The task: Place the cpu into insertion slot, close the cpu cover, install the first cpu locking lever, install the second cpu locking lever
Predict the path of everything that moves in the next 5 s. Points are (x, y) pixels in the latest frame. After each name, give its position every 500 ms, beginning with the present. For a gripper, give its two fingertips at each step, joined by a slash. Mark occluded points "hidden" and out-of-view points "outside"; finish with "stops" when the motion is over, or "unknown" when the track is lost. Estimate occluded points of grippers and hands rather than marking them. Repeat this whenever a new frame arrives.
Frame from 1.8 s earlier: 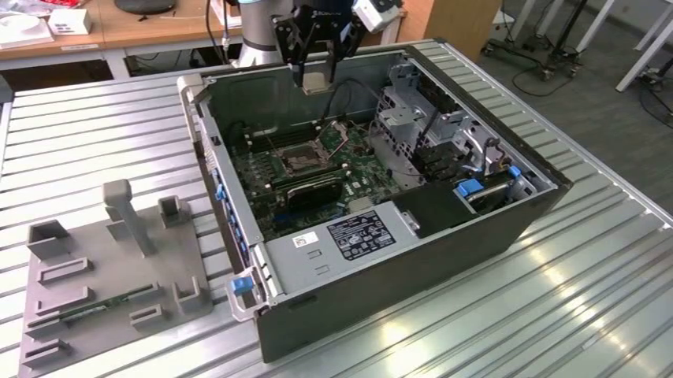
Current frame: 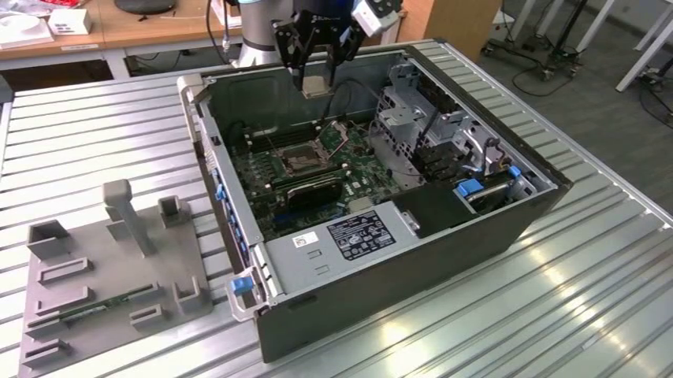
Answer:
silver CPU chip: (314, 86) (314, 88) (314, 89) (314, 91) (313, 92) (313, 96) (313, 99) (313, 102) (313, 104) stops
gripper: (326, 90)/(300, 94) (326, 90)/(300, 94) (326, 90)/(300, 95) (326, 93)/(300, 97) (326, 95)/(300, 100) (326, 98)/(300, 103) (325, 102)/(300, 107) (325, 105)/(300, 110) (325, 108)/(300, 113) stops

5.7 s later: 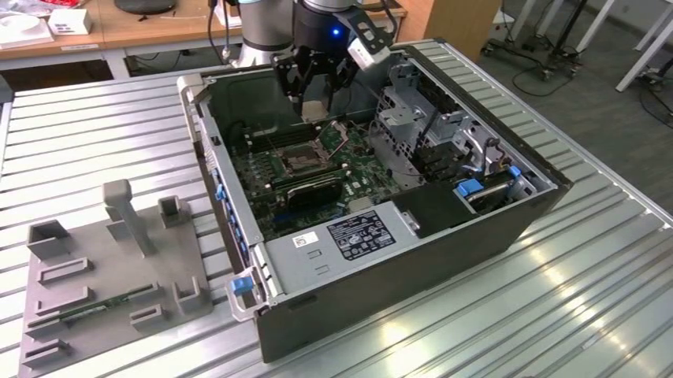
silver CPU chip: (312, 110) (312, 111) (312, 112) (312, 113) (312, 115) (311, 118) (310, 121) (309, 124) (308, 128) stops
gripper: (325, 113)/(300, 118) (325, 113)/(300, 118) (325, 113)/(300, 118) (325, 114)/(300, 119) (324, 117)/(300, 122) (324, 121)/(300, 126) (323, 125)/(300, 130) (321, 127)/(298, 132) (319, 128)/(296, 133) stops

